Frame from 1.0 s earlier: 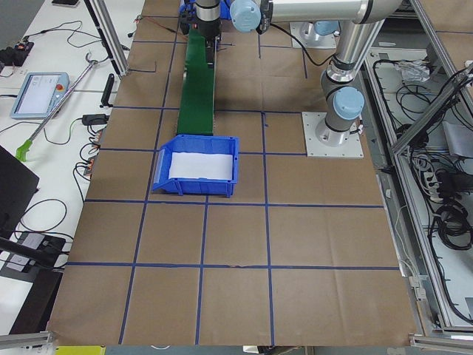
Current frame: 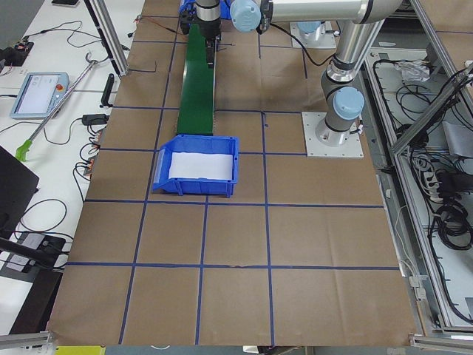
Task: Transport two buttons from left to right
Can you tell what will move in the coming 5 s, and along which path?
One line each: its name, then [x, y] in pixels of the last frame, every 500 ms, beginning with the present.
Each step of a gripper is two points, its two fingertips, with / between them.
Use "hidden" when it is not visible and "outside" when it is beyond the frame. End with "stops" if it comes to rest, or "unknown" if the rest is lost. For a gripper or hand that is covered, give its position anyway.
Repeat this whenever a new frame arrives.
robot's left gripper: [211, 68]/[212, 52] [212, 68]/[213, 53] [212, 68]/[213, 53] [212, 68]/[213, 53] [212, 68]/[213, 52] [214, 70]/[215, 54] [214, 70]/[215, 54] [215, 70]/[216, 54] [218, 73]/[219, 57] [219, 74]/[221, 59] [222, 75]/[224, 60]
robot's right gripper: outside outside outside [202, 1]/outside [203, 2]/outside outside outside outside outside outside outside

